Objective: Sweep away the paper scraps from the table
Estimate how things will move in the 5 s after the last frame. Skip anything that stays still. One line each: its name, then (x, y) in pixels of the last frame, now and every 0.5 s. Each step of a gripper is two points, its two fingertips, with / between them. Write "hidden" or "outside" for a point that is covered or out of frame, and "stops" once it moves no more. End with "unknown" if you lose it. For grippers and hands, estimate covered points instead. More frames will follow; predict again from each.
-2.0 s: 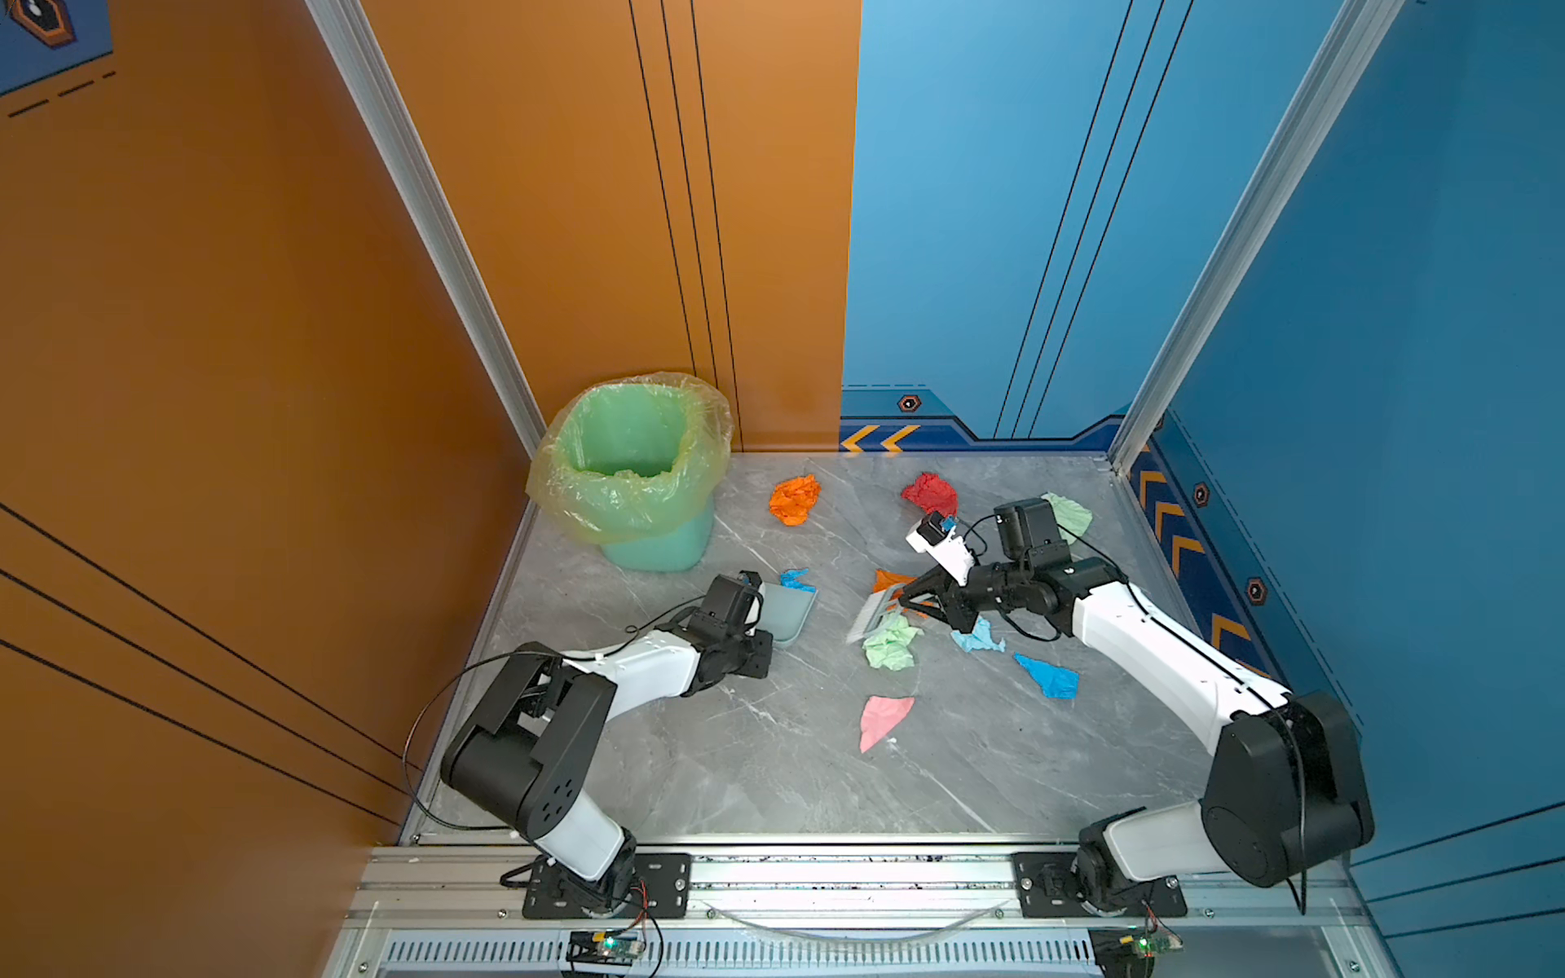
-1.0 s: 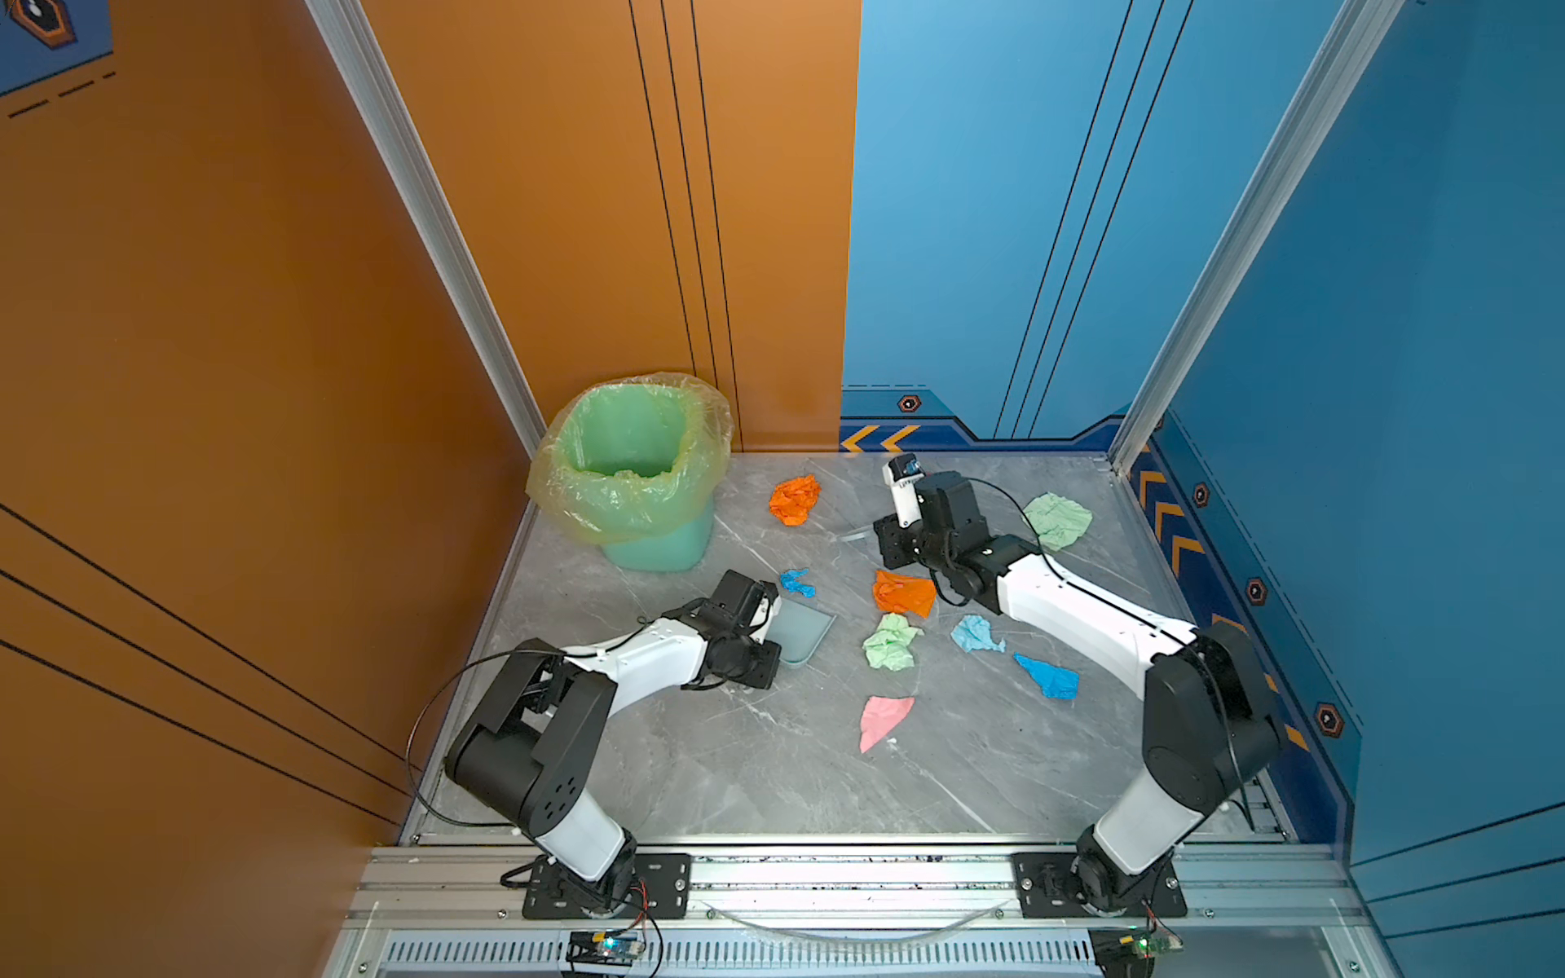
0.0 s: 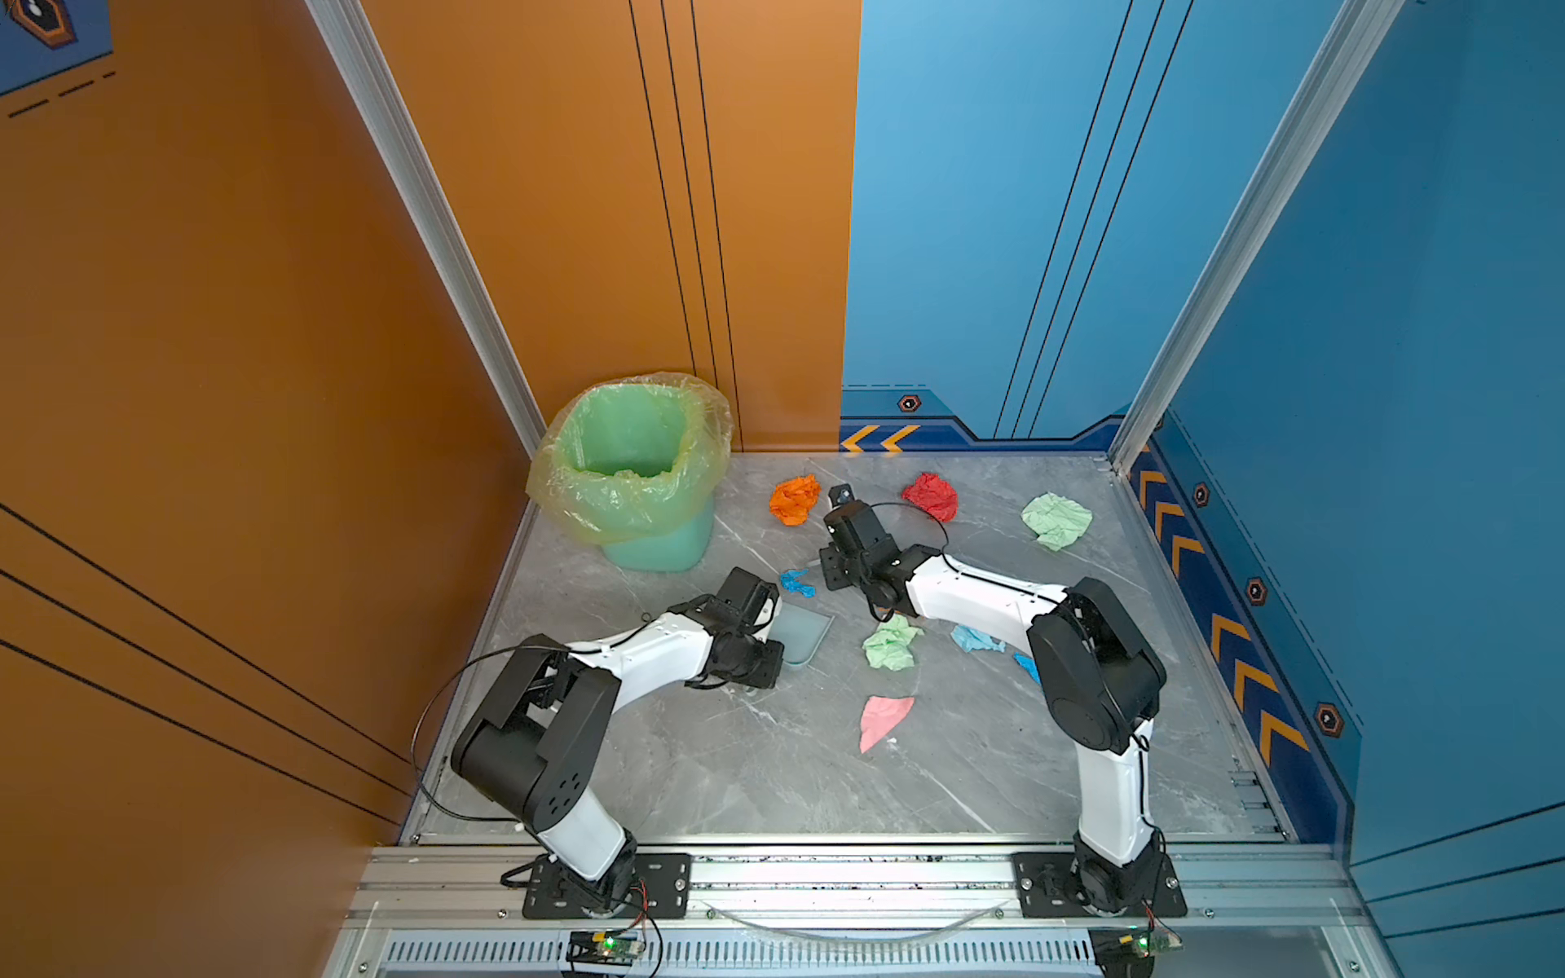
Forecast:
grey-blue dustpan: (795, 633) (797, 628) (792, 633) (785, 645) (780, 660) stops
small grey hand brush: (822, 562) (807, 589) (805, 599) (812, 599) (812, 570) (807, 589) (795, 631) (805, 619) (811, 619) stops
small blue paper scrap: (797, 582) hidden hidden (787, 609) (795, 597) (797, 601) (809, 641) stops
robot's left gripper: (765, 672)/(776, 674) (768, 669)/(779, 671) (765, 672)/(775, 674) (756, 690)/(767, 692) (750, 705)/(762, 707) stops
robot's right gripper: (834, 552)/(844, 549) (813, 579)/(822, 575) (818, 595)/(826, 590) (823, 596)/(831, 591) (826, 563)/(835, 559) (818, 573)/(827, 569) (804, 624)/(813, 619) (815, 608)/(823, 605) (836, 595)/(845, 593) (821, 624)/(829, 622) (837, 613)/(845, 612)

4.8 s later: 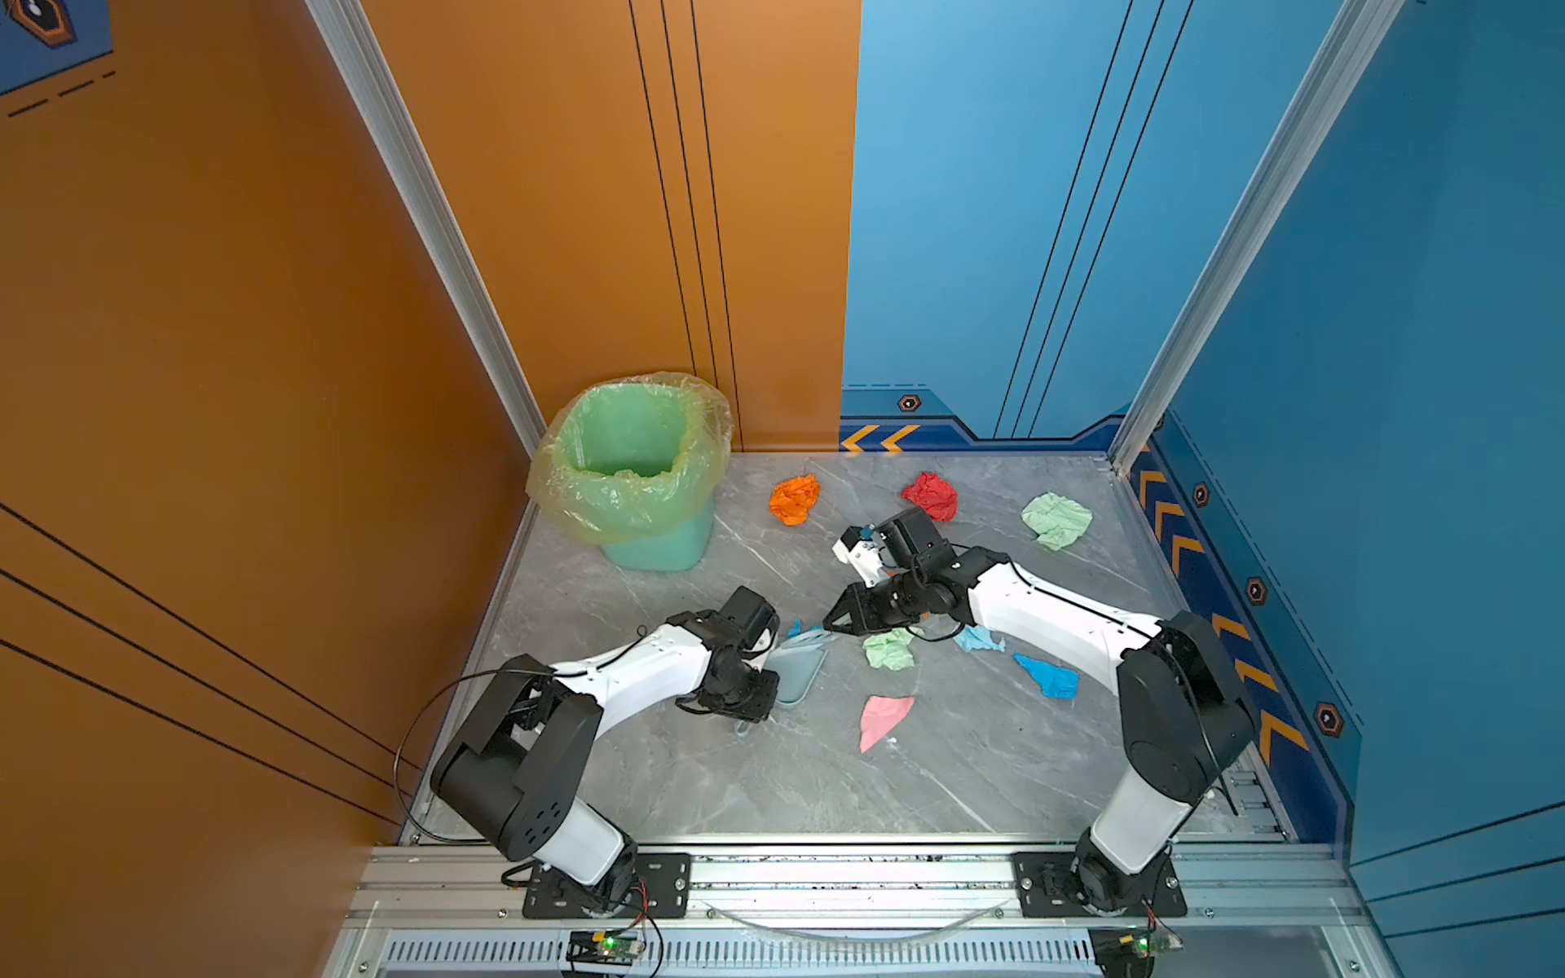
small grey hand brush: (814, 636) (831, 606) (820, 635) (830, 642) (871, 662) (894, 701) (871, 650) (857, 593) (858, 601) (842, 631) (851, 616)
small blue paper scrap: (802, 633) (805, 636) (798, 656) (793, 665) (790, 665) (790, 667) stops
pink paper scrap: (883, 719) (883, 719) (883, 719) (883, 719) (883, 719) (876, 716) (860, 676) (849, 622) (846, 619) (826, 648) (819, 653)
light green paper scrap: (890, 641) (890, 641) (890, 641) (890, 641) (890, 641) (889, 643) (875, 619) (858, 576) stops
orange paper scrap: hidden (902, 592) (902, 592) (902, 592) (902, 592) (902, 592) (912, 576) (927, 553) hidden (915, 548) hidden
robot's right gripper: (826, 625)/(833, 625) (847, 594)/(855, 593) (829, 624)/(838, 622) (838, 622)/(845, 620) (895, 645)/(904, 642) (901, 698)/(910, 695) (872, 617)/(881, 616) (858, 574)/(867, 573) (864, 585)/(874, 584) (847, 618)/(857, 615) (858, 600)/(867, 598)

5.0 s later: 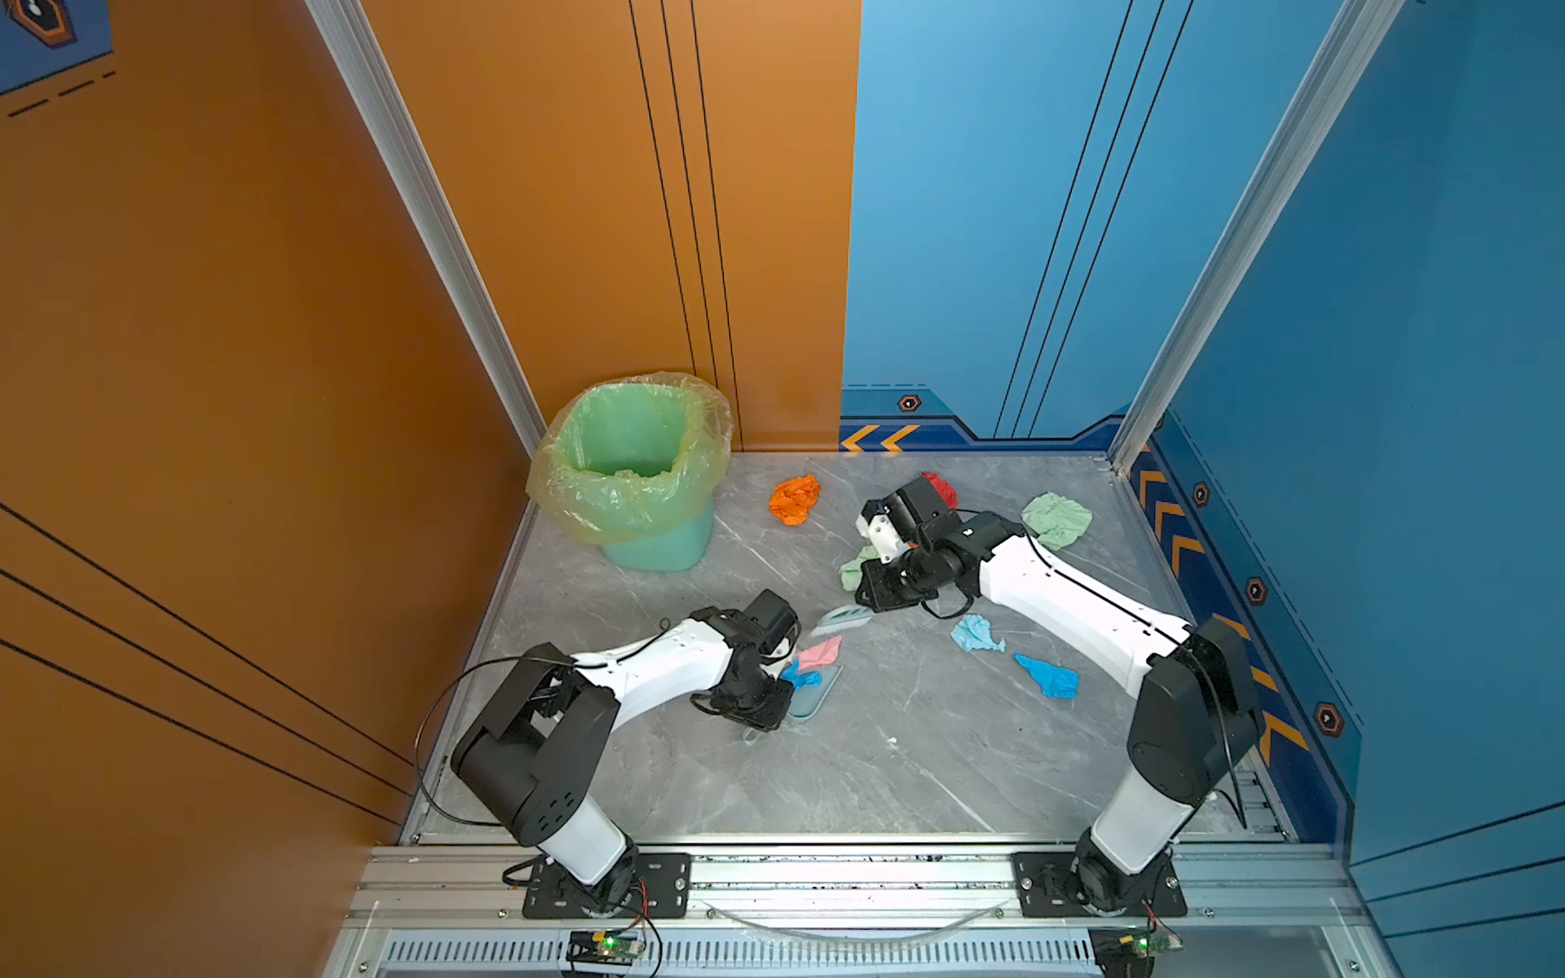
grey-blue dustpan: (805, 685) (808, 683) (809, 682) (826, 682) (847, 684) (861, 683) (869, 678) stops
small grey hand brush: (851, 616) (843, 631) (844, 638) (962, 601) (999, 610) (967, 627) (920, 635) (929, 622) (909, 638) (958, 623) (1053, 641)
small blue paper scrap: (800, 675) (803, 676) (805, 677) (821, 679) (844, 680) (858, 680) (857, 672) hidden hidden hidden hidden
pink paper scrap: (819, 653) (819, 664) (819, 670) (835, 670) (858, 672) (871, 672) (865, 692) stops
light blue paper scrap: (976, 633) (976, 633) (976, 633) (976, 633) (976, 633) (952, 637) (896, 652) (883, 655) stops
robot's left gripper: (764, 723)/(776, 727) (767, 723)/(779, 727) (770, 722)/(782, 725) (785, 718)/(796, 723) (808, 716)/(819, 721) (820, 715)/(831, 721) stops
robot's right gripper: (858, 600)/(867, 598) (862, 609)/(871, 606) (852, 622)/(862, 618) (957, 584)/(969, 583) (1019, 607)/(1031, 610) (984, 621)/(995, 622) (920, 625)/(930, 625) (943, 607)/(953, 607) (911, 631)/(921, 628) (959, 595)/(970, 594) (1079, 645)/(1090, 651)

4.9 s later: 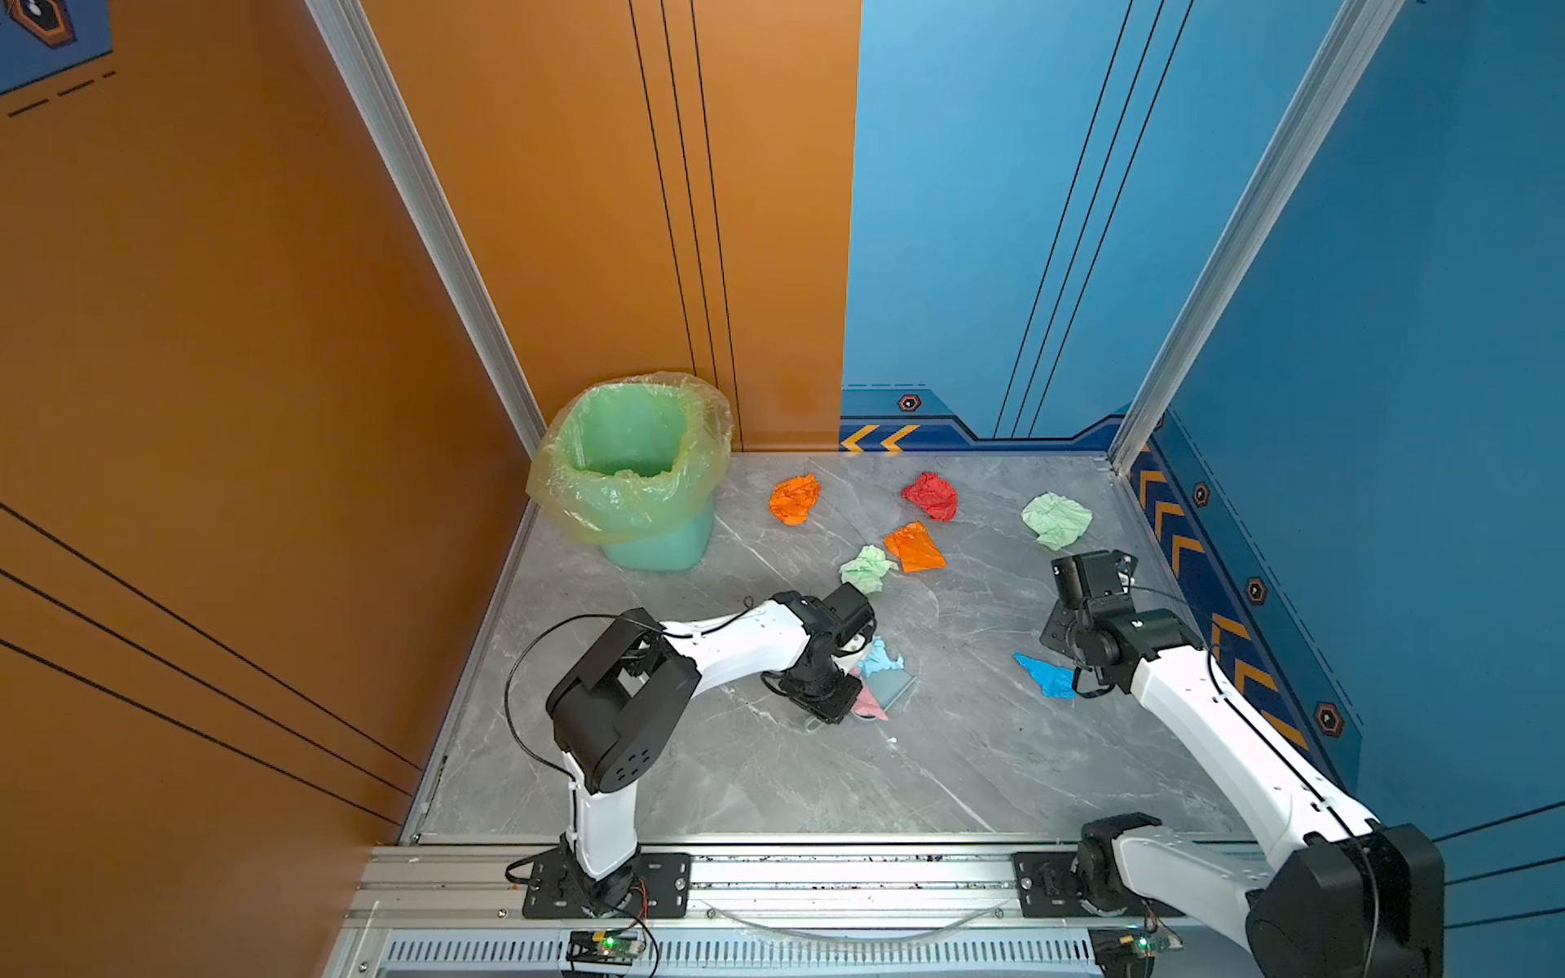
small grey hand brush: (1064, 641) (1011, 644) (977, 628) (982, 622) (990, 629) (971, 637) (954, 638) (929, 644) (914, 645) (917, 652) (922, 659)
large bright blue paper scrap: (1049, 677) (1002, 669) (954, 661) (934, 658) (934, 658) (930, 660) (923, 662) (905, 674) (898, 679) stops
robot's right gripper: (1073, 631)/(1085, 636) (1036, 656)/(1047, 661) (963, 627)/(973, 631) (1003, 606)/(1014, 609) (1010, 629)/(1022, 632) (991, 637)/(1002, 639) (975, 633)/(986, 635) (941, 634)/(953, 634) (920, 640)/(931, 641) (980, 615)/(991, 617) (953, 648)/(964, 648)

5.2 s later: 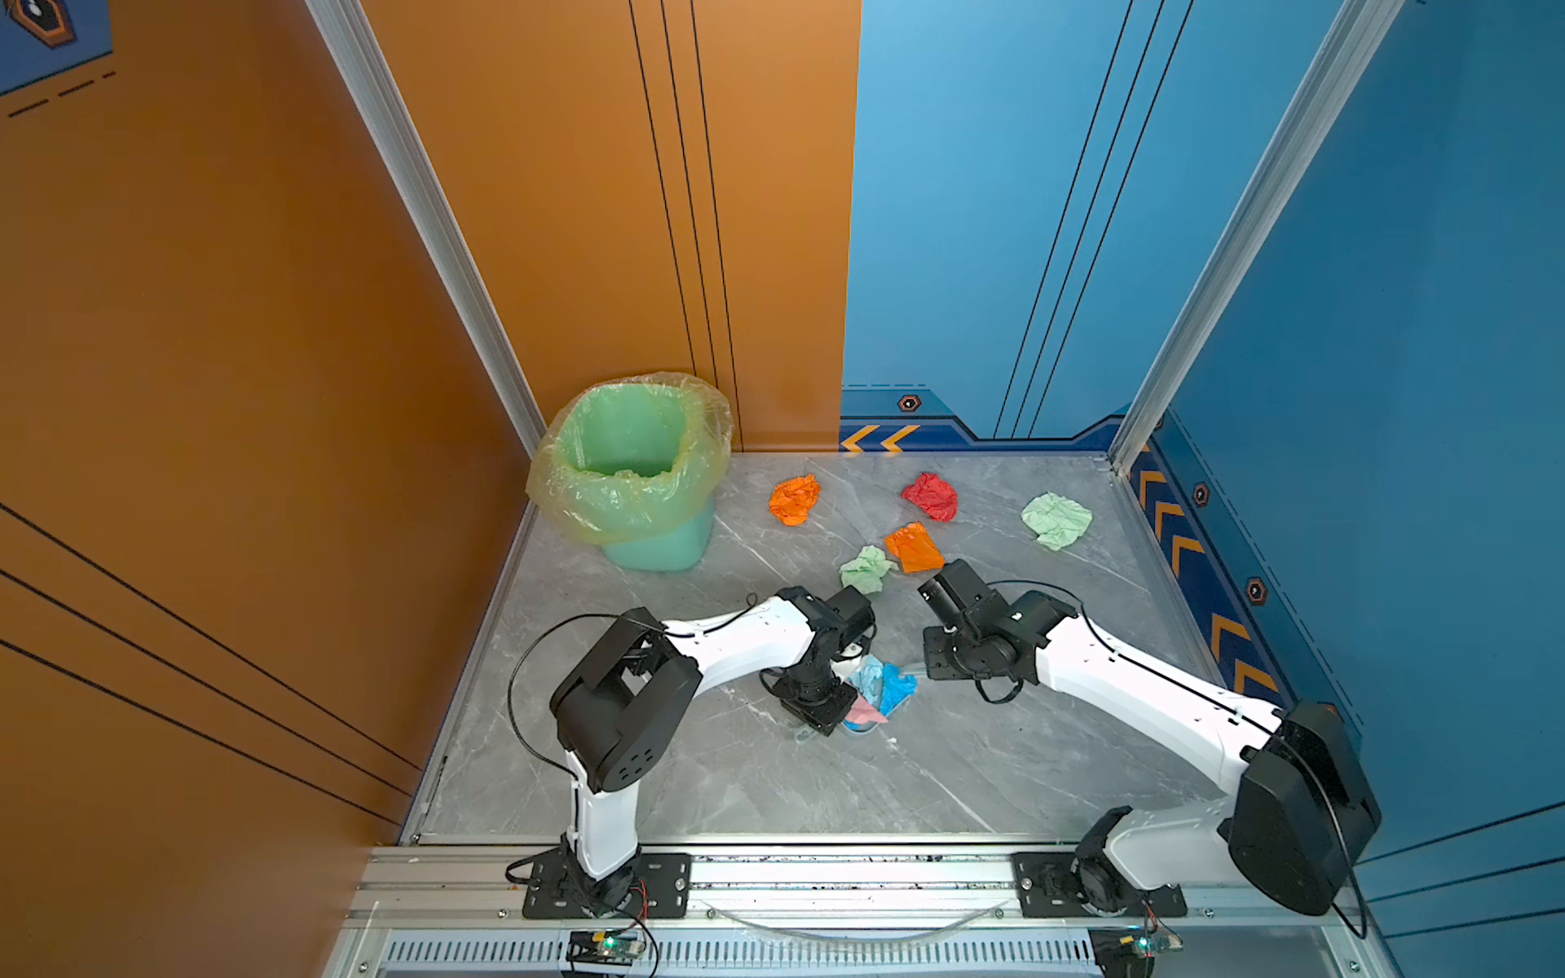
grey-blue dustpan: (866, 689) (865, 689) (864, 688) (861, 681) (857, 666) (839, 628) (824, 579) (812, 531) (775, 482) (702, 425) (626, 399)
small grey hand brush: (924, 663) (937, 651) (951, 640) (965, 634) stops
pink paper scrap: (863, 709) (861, 707) (859, 705) (856, 698) (852, 683) (834, 645) (819, 597) (805, 548) (770, 499) (699, 445) (633, 413)
light blue paper scrap: (868, 675) (866, 674) (864, 673) (861, 666) (855, 649) (837, 611) (820, 562) (805, 511) (765, 460) (690, 406) (616, 384)
large bright blue paper scrap: (893, 687) (889, 685) (885, 683) (880, 675) (874, 656) (856, 618) (841, 567) (829, 516) (790, 462) (714, 406) (633, 377)
robot's left gripper: (818, 726)/(829, 733) (818, 726)/(829, 733) (819, 722)/(830, 729) (818, 718)/(829, 724) (812, 702)/(823, 708) (795, 668)/(807, 674) (775, 619)/(788, 624) (763, 574)/(776, 579) (731, 527)/(744, 531) (666, 481)/(681, 483) (598, 452)/(613, 452)
robot's right gripper: (938, 659)/(950, 658) (919, 661)/(930, 660) (948, 631)/(960, 631) (984, 628)/(995, 629) (1000, 629)/(1011, 632) (1005, 628)/(1016, 631) (998, 627)/(1009, 630) stops

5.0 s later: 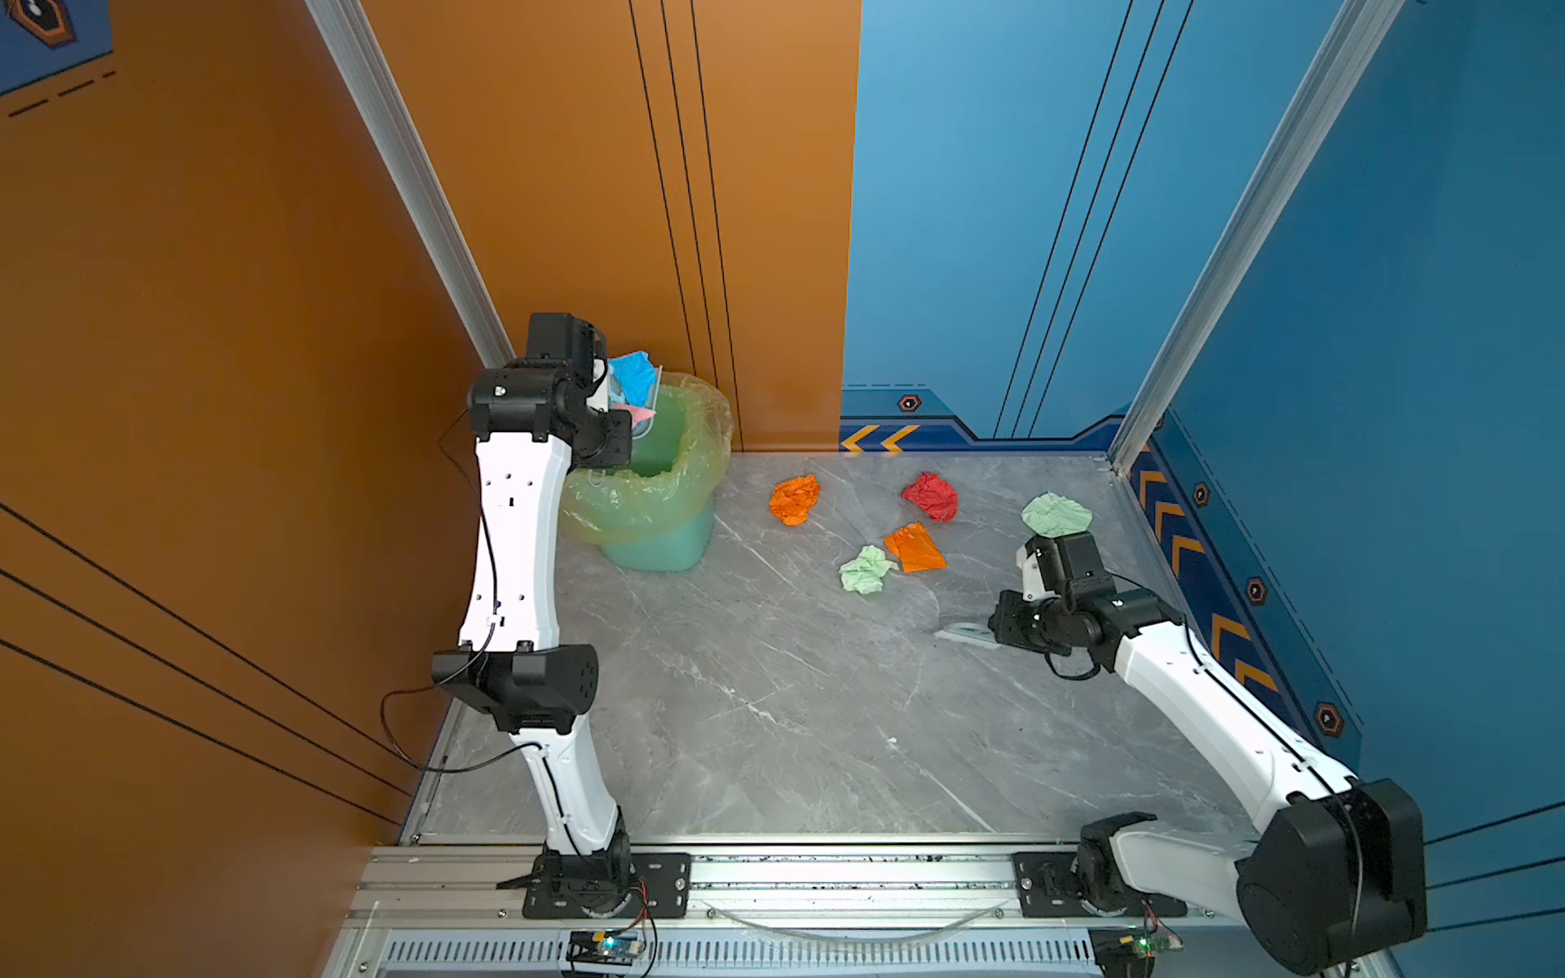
grey-blue dustpan: (626, 399) (603, 393) (599, 395) (607, 400) (613, 408) (620, 421) (623, 427) (623, 426) (640, 391) (702, 366) (757, 445)
small grey hand brush: (973, 633) (968, 633) (965, 634) (964, 635) (961, 636) (961, 639) (961, 641) (961, 641) (961, 641) (954, 629) (940, 588)
large bright blue paper scrap: (633, 377) (619, 384) hidden hidden hidden (665, 457) hidden hidden hidden hidden hidden
robot's left gripper: (598, 452)/(613, 452) (568, 449)/(583, 452) (564, 442)/(578, 449) (552, 438)/(564, 448) (562, 427)/(571, 439) (559, 429)/(566, 442) (565, 429)/(570, 443) (565, 429)/(569, 443) (576, 409)/(584, 422) (640, 401)/(652, 413) (725, 487)/(736, 497)
robot's right gripper: (991, 624)/(1002, 626) (986, 625)/(996, 627) (981, 624)/(991, 627) (981, 627)/(991, 630) (978, 627)/(988, 630) (977, 632)/(987, 634) (977, 634)/(987, 637) (977, 634)/(987, 637) (975, 635)/(986, 637) (971, 623)/(981, 625) (954, 556)/(964, 558)

